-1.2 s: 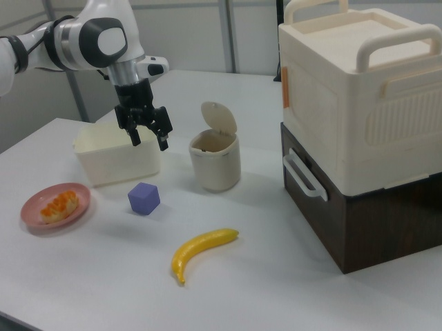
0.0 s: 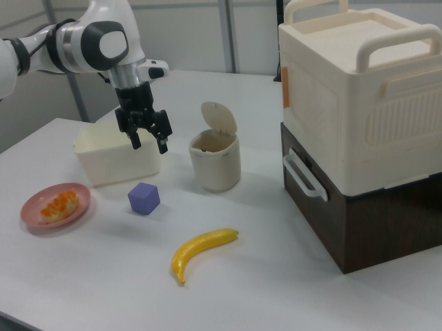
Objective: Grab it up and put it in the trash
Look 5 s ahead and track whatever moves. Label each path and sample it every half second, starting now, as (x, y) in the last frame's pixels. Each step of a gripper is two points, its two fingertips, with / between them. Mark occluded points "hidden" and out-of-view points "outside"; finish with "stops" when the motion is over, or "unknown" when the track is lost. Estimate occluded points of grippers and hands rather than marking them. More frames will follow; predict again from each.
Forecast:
purple cube: (144, 199) (144, 199) (144, 199) (144, 199) (144, 199) (144, 199) (143, 198) (142, 197) (146, 193) (168, 174) (164, 167)
gripper: (165, 153)/(140, 149) (164, 154)/(140, 150) (164, 154)/(139, 150) (164, 154)/(139, 150) (162, 154)/(136, 150) (159, 159)/(134, 155) (149, 190)/(123, 189) (163, 201)/(141, 200) (160, 200)/(147, 200) (198, 170)/(184, 169) (217, 127)/(206, 125)

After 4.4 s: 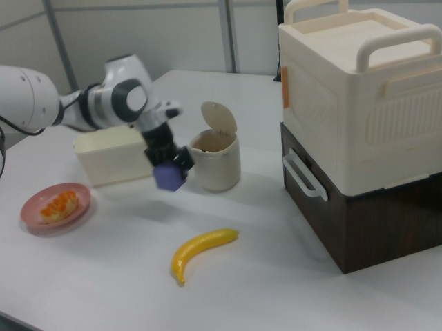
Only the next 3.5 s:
purple cube: (169, 175) (165, 168) (160, 161) (156, 155) (173, 208) (179, 220) (184, 227) (188, 232)
yellow banana: (199, 247) (199, 247) (199, 247) (199, 247) (199, 247) (201, 249) (204, 251) (206, 253)
gripper: (186, 183)/(172, 183) (216, 129)/(204, 127) (209, 141)/(197, 139) (172, 163)/(158, 162) (178, 179)/(153, 177) (177, 172)/(153, 170) (190, 158)/(169, 153) (196, 154)/(174, 148)

